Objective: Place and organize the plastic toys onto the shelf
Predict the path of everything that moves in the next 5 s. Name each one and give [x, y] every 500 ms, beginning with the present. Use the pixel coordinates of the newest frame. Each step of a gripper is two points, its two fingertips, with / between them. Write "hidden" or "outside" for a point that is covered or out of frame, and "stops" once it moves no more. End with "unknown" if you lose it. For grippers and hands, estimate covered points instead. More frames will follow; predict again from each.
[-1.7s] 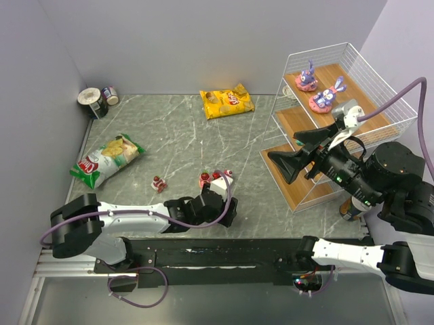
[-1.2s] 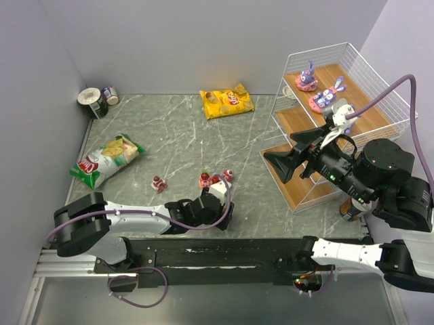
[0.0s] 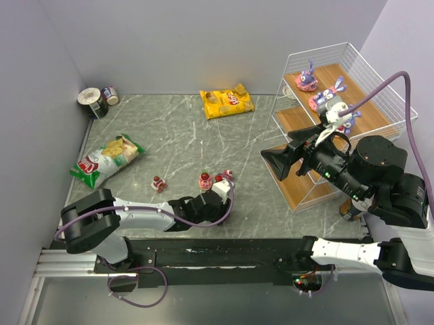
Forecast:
robot's left gripper: [222, 208]/[229, 213] [240, 177]/[248, 181] [260, 138]/[268, 142] [273, 121]/[280, 126] [277, 116]/[285, 121] [282, 116]/[289, 121] [284, 116]/[291, 122] [287, 116]/[294, 122] [288, 116]/[295, 121] [288, 115]/[296, 121] [287, 115]/[298, 124]
robot's right gripper: [258, 148]/[285, 131] [262, 145]/[289, 128] [276, 136]/[305, 122] [280, 132]/[309, 118] [280, 131]/[311, 116] [283, 132]/[314, 118] [286, 133]/[317, 119] [286, 133]/[317, 119] [286, 134]/[317, 120] [290, 133]/[320, 120] [290, 133]/[321, 120]

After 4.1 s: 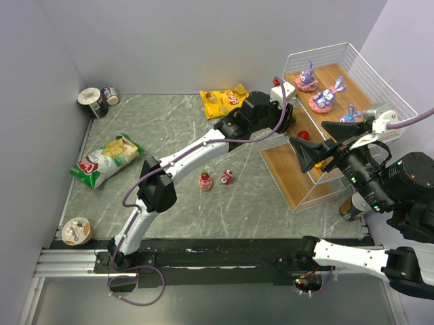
round pink strawberry toy: [205, 181] [205, 181] [205, 181] [205, 181] [205, 181] hidden hidden hidden hidden hidden [253, 179]
robot's left gripper: [289, 115]/[296, 121] [288, 115]/[297, 122] [286, 115]/[298, 125] [283, 117]/[297, 128] [270, 118]/[285, 131] [219, 146]/[240, 155] [195, 180]/[215, 179] [194, 184]/[212, 183] [201, 180]/[210, 179] [202, 173]/[212, 173] [249, 174]/[258, 179]
robot's right gripper: [288, 133]/[319, 120] [290, 133]/[320, 120] [290, 133]/[321, 120] [293, 133]/[323, 120] [293, 133]/[323, 120] [281, 137]/[310, 123] [243, 150]/[268, 133] [250, 149]/[276, 133] [254, 147]/[280, 130] [257, 142]/[284, 126] [259, 140]/[286, 123]

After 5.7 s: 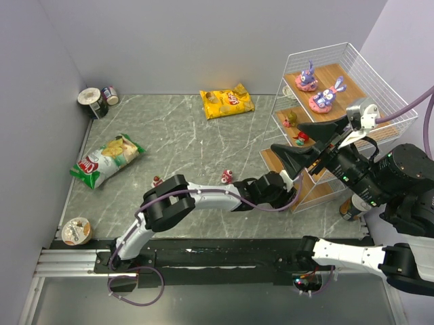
robot's left gripper: [284, 195]/[291, 202] [289, 195]/[295, 203] [292, 193]/[297, 200] [290, 189]/[300, 202] [274, 190]/[286, 204] [246, 174]/[267, 184] [208, 171]/[228, 178] [215, 175]/[232, 183] [217, 171]/[230, 177] [220, 172]/[232, 178] [222, 174]/[232, 179]
robot's right gripper: [268, 141]/[293, 122] [265, 143]/[290, 124] [264, 143]/[289, 124] [263, 143]/[289, 124] [263, 144]/[289, 125] [263, 144]/[288, 125] [256, 144]/[281, 125] [251, 143]/[276, 124] [251, 138]/[277, 120] [247, 137]/[274, 119] [246, 137]/[273, 119]

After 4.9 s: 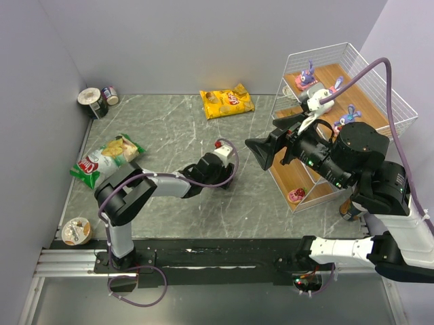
robot's left gripper: [222, 173]/[232, 179] [226, 172]/[233, 175] [250, 171]/[256, 175] [278, 178]/[284, 184] [279, 177]/[285, 183] [280, 173]/[285, 179] [279, 171]/[287, 180] [276, 169]/[288, 184] [270, 169]/[283, 185] [255, 169]/[270, 184] [200, 153]/[223, 149]

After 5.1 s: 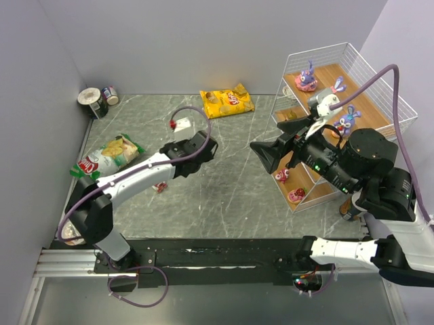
pink bear cake-slice toy: [159, 184] [159, 184] [159, 184] [181, 183] [200, 182] hidden hidden hidden hidden hidden hidden
robot's left gripper: [181, 160]/[203, 152] [141, 183]/[160, 169] [146, 183]/[160, 171] [154, 180]/[161, 175] [208, 177]/[216, 179] [229, 181]/[241, 192] [226, 179]/[242, 187] [227, 181]/[241, 187] [228, 184]/[238, 189] [235, 179]/[241, 182] [259, 165]/[264, 169]

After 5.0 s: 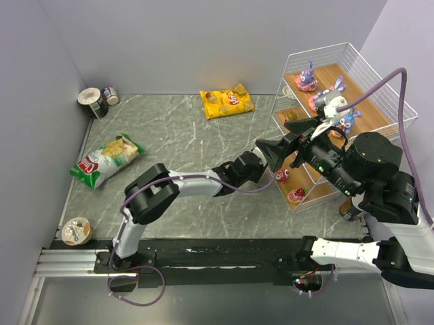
robot's left gripper: [259, 165]/[264, 169] [270, 159]/[275, 163] [272, 156]/[276, 161] [273, 154]/[278, 160] [271, 152]/[281, 162] [267, 149]/[281, 162] [257, 150]/[273, 162] [260, 151]/[271, 160] [260, 158]/[271, 167] [261, 157]/[272, 165] [258, 154]/[266, 159]
robot's right gripper: [256, 138]/[283, 121] [260, 137]/[288, 121] [259, 138]/[287, 121] [259, 138]/[287, 122] [260, 138]/[288, 122] [260, 138]/[288, 122] [260, 138]/[288, 122] [262, 137]/[290, 121] [263, 136]/[292, 120] [265, 135]/[295, 120] [266, 135]/[296, 120]

